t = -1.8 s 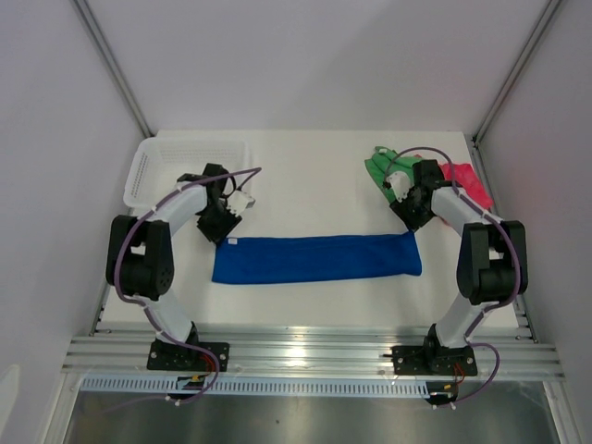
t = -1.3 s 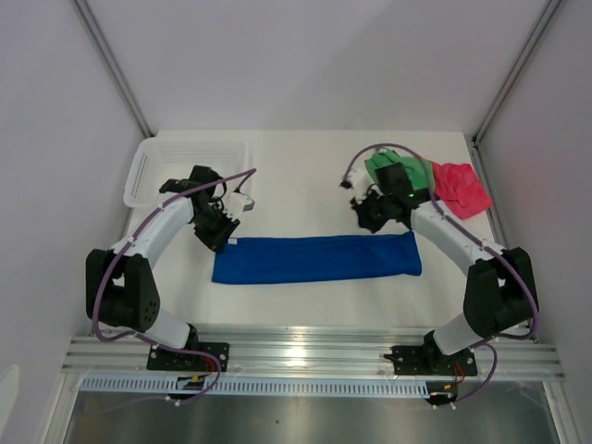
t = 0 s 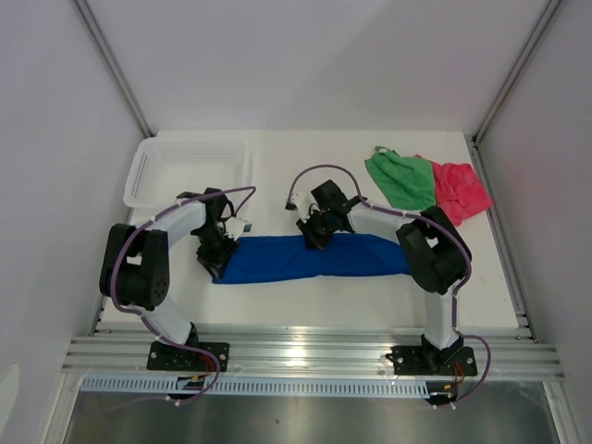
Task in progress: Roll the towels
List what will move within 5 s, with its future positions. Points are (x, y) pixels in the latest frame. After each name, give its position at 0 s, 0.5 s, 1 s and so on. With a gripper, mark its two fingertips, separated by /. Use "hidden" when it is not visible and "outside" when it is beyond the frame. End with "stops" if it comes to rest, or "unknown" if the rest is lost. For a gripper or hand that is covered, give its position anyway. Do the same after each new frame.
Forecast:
robot's left gripper: (216, 276)/(221, 279) (214, 278)/(219, 281) (213, 278)/(218, 281) (212, 266)/(219, 270) (222, 283)/(226, 291) (216, 282)/(219, 292) (214, 283)/(214, 283) (212, 282)/(212, 282) (211, 281)/(215, 291) (208, 267)/(216, 274) (209, 269)/(217, 276)
robot's right gripper: (308, 248)/(308, 248) (311, 242)/(311, 242) (312, 232)/(312, 232) (329, 214)/(330, 214) (413, 246)/(418, 250) (412, 269)/(420, 275) (406, 272)/(409, 276) (418, 274)/(418, 274) (429, 249)/(440, 259) (408, 256)/(418, 262) (408, 256)/(417, 261)

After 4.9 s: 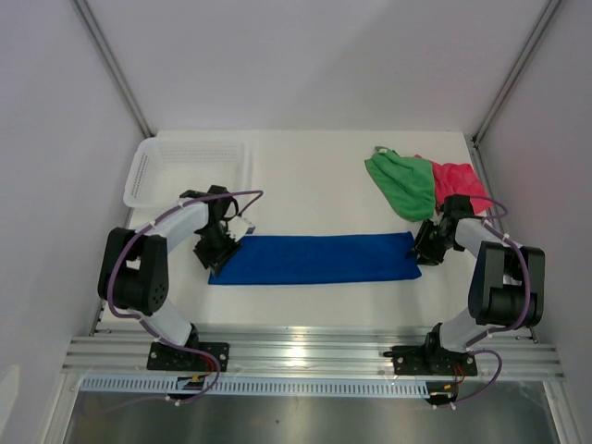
blue towel: (316, 259) (316, 259) (333, 258) (350, 255) (329, 255) (315, 256) (303, 257) stops
robot's left gripper: (209, 269)/(217, 276) (209, 269)/(217, 276) (209, 270)/(217, 277) (209, 268)/(217, 275) (208, 268)/(217, 275) (206, 265)/(214, 271) (207, 262)/(216, 268) (208, 262)/(217, 268) (207, 262)/(216, 268) (225, 247)/(233, 255) (248, 264)/(256, 272)
robot's right gripper: (407, 257)/(416, 262) (413, 254)/(413, 254) (432, 250)/(432, 250) (430, 225)/(430, 225) (337, 234)/(337, 234) (287, 235)/(287, 235) (271, 247)/(271, 247) (268, 248)/(268, 248) (254, 248)/(260, 251) (292, 246)/(299, 247) (360, 257)/(367, 261)

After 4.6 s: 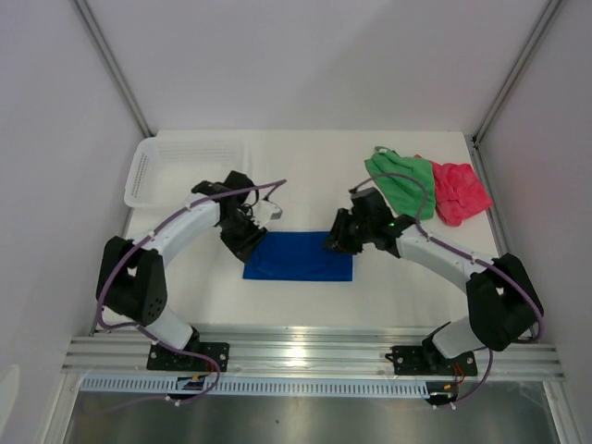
robot's left gripper: (240, 253)/(247, 262) (251, 261)/(259, 269) (253, 262)/(261, 269) (256, 254)/(264, 262) (259, 267)/(259, 267) (249, 266)/(249, 266) (253, 262)/(261, 269) (255, 267)/(262, 272) (260, 273)/(260, 273) (248, 268)/(248, 268) (242, 275)/(243, 276)
robot's right gripper: (322, 247)/(328, 250) (362, 254)/(370, 258) (353, 245)/(360, 249) (352, 245)/(359, 248) (346, 238)/(352, 241) (346, 240)/(346, 240) (345, 240)/(345, 240) (346, 240)/(346, 240) (346, 240)/(346, 240) (344, 241)/(350, 242) (334, 275)/(340, 275)

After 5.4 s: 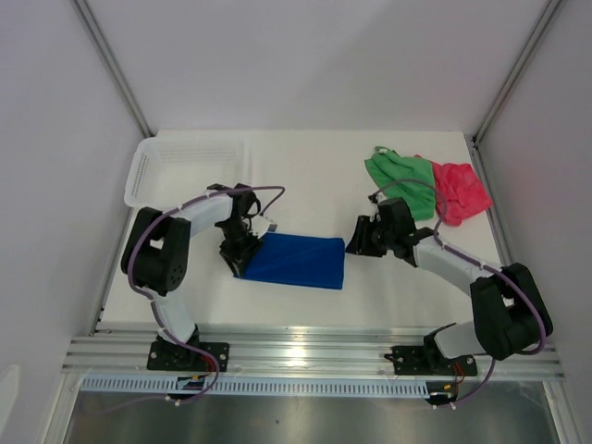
blue towel: (292, 260) (292, 260) (306, 268) (312, 278) (314, 281) (314, 281) (324, 284) stops
robot's left gripper: (236, 272)/(242, 276) (231, 268)/(238, 273) (230, 264)/(237, 268) (247, 253)/(254, 258) (263, 249)/(270, 253) (258, 255)/(266, 259) (270, 232)/(277, 236) (295, 238)/(301, 242) (299, 242)/(302, 244) (303, 241)/(303, 241) (306, 236)/(306, 236)
robot's right gripper: (346, 250)/(355, 251) (335, 242)/(341, 243) (355, 266)/(355, 266) (357, 292)/(372, 298) (315, 222)/(325, 222) (305, 233)/(306, 233) (338, 238)/(343, 240) (348, 222)/(354, 222) (335, 240)/(340, 240) (337, 240)/(343, 239) (331, 229)/(337, 227)

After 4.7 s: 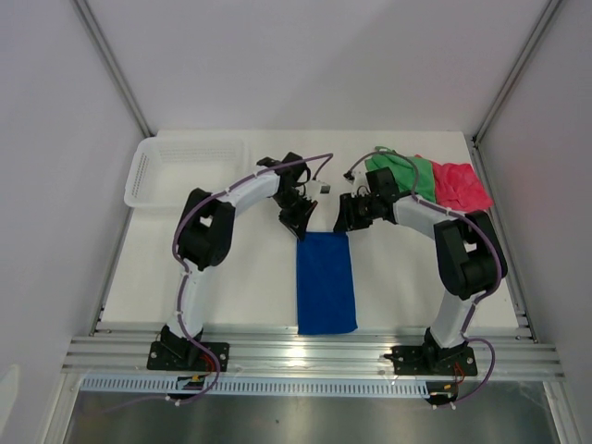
blue towel: (326, 283) (326, 282) (325, 282) (325, 281) (327, 275) (327, 274) (327, 274) (327, 273) (327, 273) (326, 274) (328, 264)
robot's left gripper: (304, 241)/(304, 241) (306, 235)/(306, 235) (302, 235)/(302, 235) (301, 236)/(301, 236) (304, 232)/(304, 232) (298, 227)/(304, 231) (299, 216)/(304, 224) (300, 319)/(295, 331) (306, 312)/(301, 325) (305, 317)/(305, 317) (305, 297)/(305, 297)
robot's right gripper: (335, 230)/(341, 229) (329, 236)/(335, 234) (333, 240)/(337, 238) (337, 238)/(337, 238) (342, 225)/(342, 225) (345, 226)/(353, 224) (367, 208)/(378, 207) (377, 229)/(387, 230) (377, 237)/(386, 239) (373, 237)/(383, 237) (369, 236)/(378, 233)

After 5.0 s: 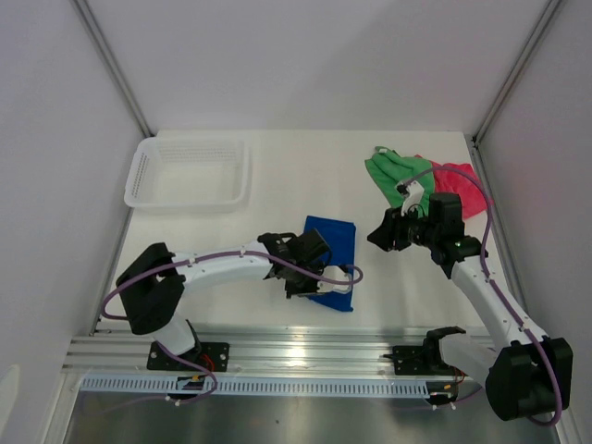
blue towel: (328, 263) (326, 258) (325, 255) (325, 254) (325, 253) (325, 251) (326, 251) (327, 249) stops
robot's left gripper: (305, 296)/(305, 296) (301, 282)/(301, 282) (302, 275)/(302, 275) (302, 273)/(302, 273) (299, 265)/(301, 270) (296, 247)/(299, 255) (296, 276)/(294, 287) (305, 267)/(302, 278) (300, 268)/(296, 281) (309, 267)/(304, 284) (308, 263)/(306, 272)
robot's right gripper: (368, 237)/(377, 233) (360, 245)/(367, 236) (351, 252)/(355, 246) (327, 281)/(327, 281) (331, 276)/(331, 276) (333, 272)/(333, 272) (333, 271)/(333, 271) (334, 269)/(334, 269) stops

